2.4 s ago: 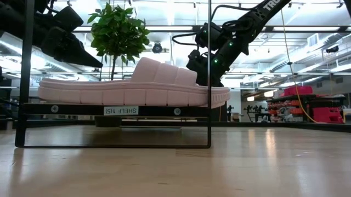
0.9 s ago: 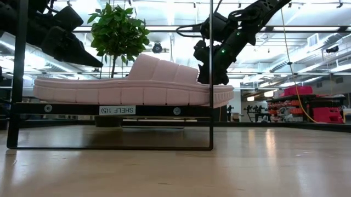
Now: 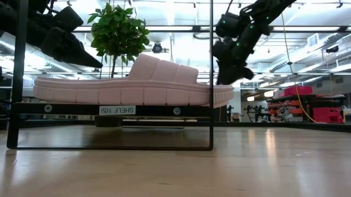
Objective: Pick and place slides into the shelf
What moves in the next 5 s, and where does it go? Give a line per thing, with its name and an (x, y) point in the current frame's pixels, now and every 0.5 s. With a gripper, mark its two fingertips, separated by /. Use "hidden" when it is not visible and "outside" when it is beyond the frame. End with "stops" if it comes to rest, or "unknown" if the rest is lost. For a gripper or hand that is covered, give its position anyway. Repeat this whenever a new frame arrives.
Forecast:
pink slide sandal: (123, 86) (123, 86) (123, 86) (123, 86) (123, 86) (120, 85) (116, 83) stops
black metal shelf: (111, 93) (111, 93) (111, 93) (111, 93) (111, 93) (107, 93) (103, 93) stops
robot's right gripper: (216, 86)/(220, 89) (233, 103)/(240, 107) (222, 90)/(227, 100) (215, 98)/(221, 108) (204, 93)/(209, 104) (201, 103)/(202, 105) (202, 98)/(203, 101) (204, 101)/(205, 103) (208, 107)/(209, 110) (205, 103)/(206, 105) (208, 108)/(209, 110)

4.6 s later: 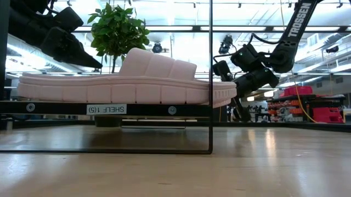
robot's left gripper: (100, 65)/(100, 65) (100, 65)/(100, 65) (100, 65)/(100, 65) (100, 65)/(100, 65) (100, 65)/(100, 65) (100, 65)/(100, 65) (99, 55)/(99, 55) (97, 55)/(97, 55) (94, 46)/(94, 46) (91, 50)/(91, 50) (91, 51)/(91, 51)
robot's right gripper: (205, 103)/(206, 106) (208, 108)/(210, 111) (205, 104)/(207, 107) (205, 90)/(212, 105) (234, 87)/(240, 96) (241, 78)/(241, 78) (246, 70)/(246, 70) (264, 64)/(264, 64) (263, 63)/(263, 63) (271, 59)/(271, 59) (280, 54)/(280, 54)

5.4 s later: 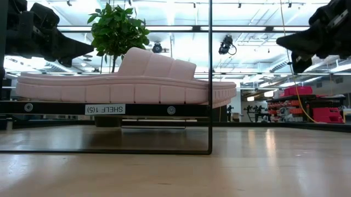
robot's right gripper: (277, 41)/(277, 41) (278, 43)/(278, 43) (281, 47)/(281, 47) stops

